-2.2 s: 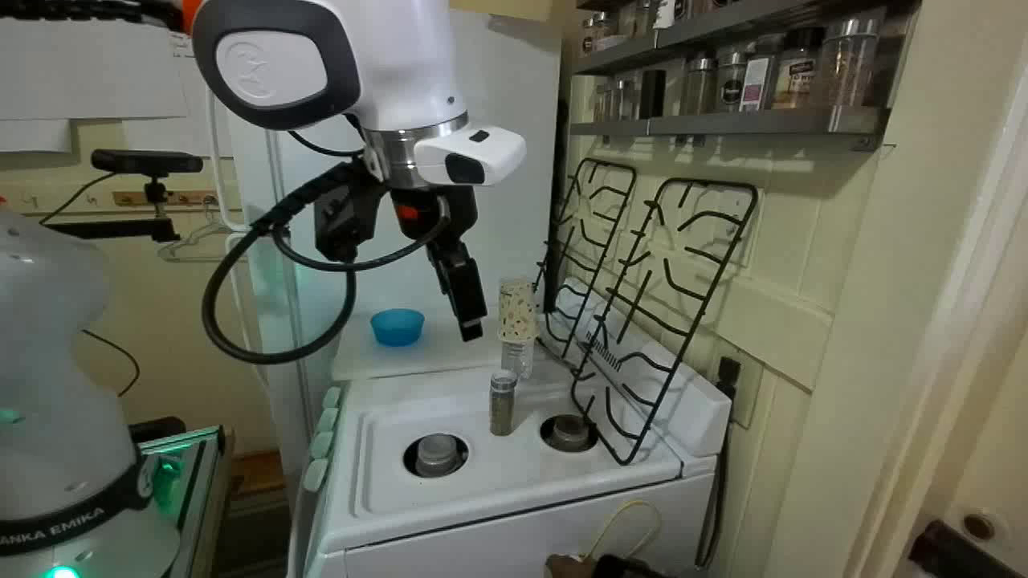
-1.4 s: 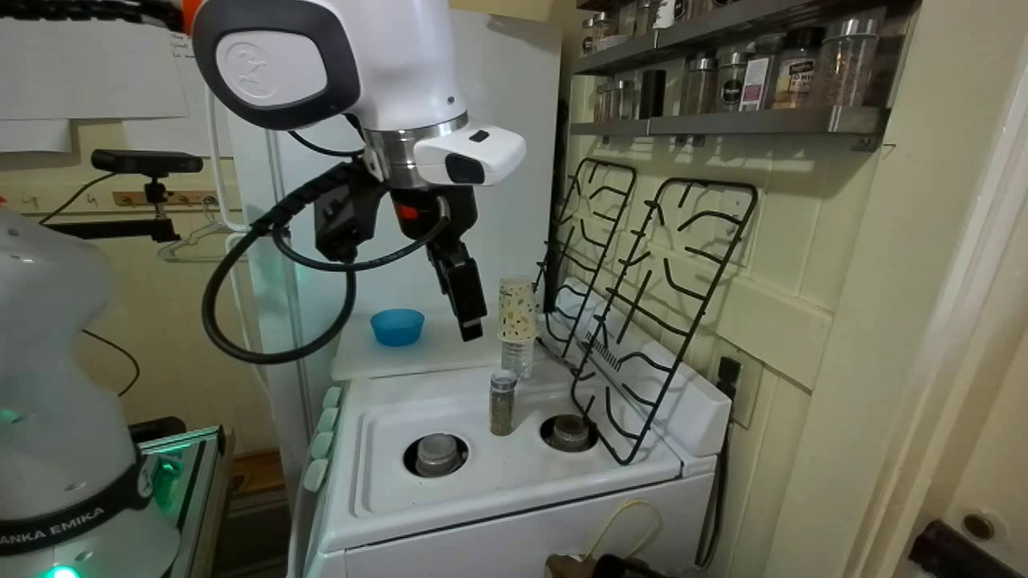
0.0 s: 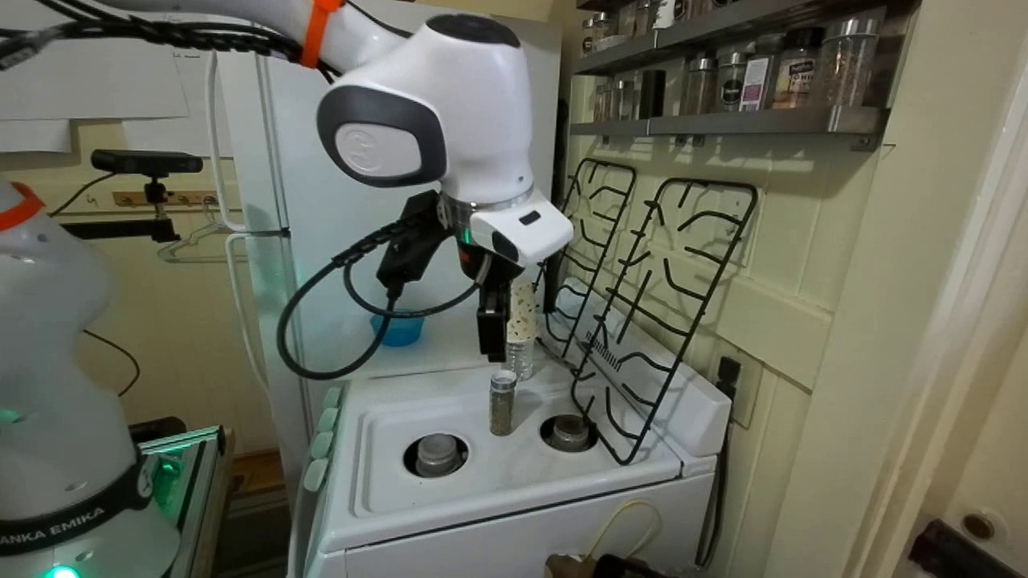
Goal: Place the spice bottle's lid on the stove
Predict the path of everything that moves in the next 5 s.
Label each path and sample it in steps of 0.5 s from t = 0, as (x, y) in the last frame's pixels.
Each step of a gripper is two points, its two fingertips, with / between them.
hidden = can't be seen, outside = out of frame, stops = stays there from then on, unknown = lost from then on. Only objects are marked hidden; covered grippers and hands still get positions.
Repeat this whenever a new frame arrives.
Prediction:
gripper: (497, 360)/(501, 311) (492, 389)/(500, 346) (502, 390)/(519, 350) (515, 387)/(541, 353) (509, 389)/(541, 361) (501, 396)/(535, 371) (494, 388)/(527, 364) (482, 385)/(516, 363) (483, 384)/(505, 370) (485, 382)/(502, 371) (481, 376)/(495, 364)

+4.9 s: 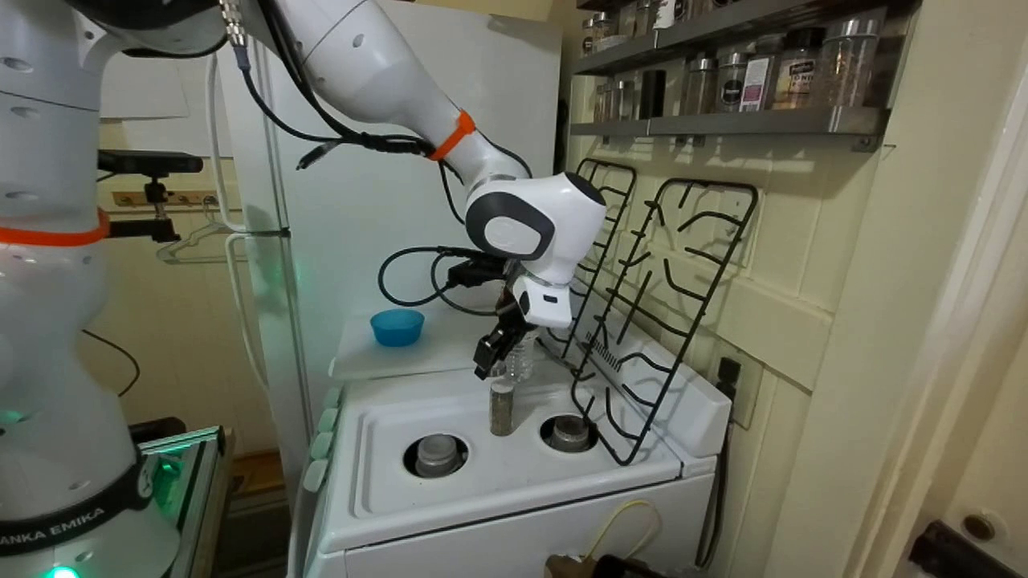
silver spice bottle lid: (496, 368) (516, 341) (515, 349) (513, 361) (517, 358) (509, 353) (512, 352) (509, 359) stops
gripper: (480, 377)/(494, 365) (505, 355)/(514, 339) (498, 359)/(508, 342) (501, 377)/(513, 361) (509, 375)/(520, 360) (508, 363)/(518, 352) (510, 361)/(523, 350) (497, 378)/(512, 369) (499, 378)/(512, 368) (496, 377)/(511, 370) (504, 382)/(514, 376)

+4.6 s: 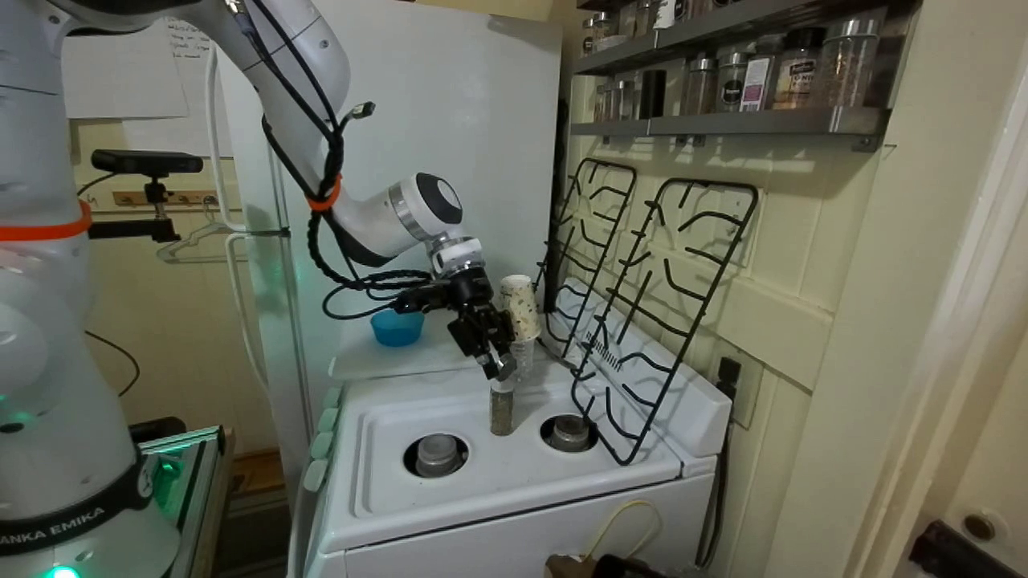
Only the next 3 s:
silver spice bottle lid: (504, 368) (506, 363) (501, 357) (494, 345) (486, 340) (477, 354) (471, 372)
gripper: (496, 376)/(512, 370) (507, 377)/(515, 371) (503, 364)/(507, 359) (498, 353)/(497, 346) (487, 349)/(483, 342) (480, 362)/(475, 355) (468, 385)/(460, 375)

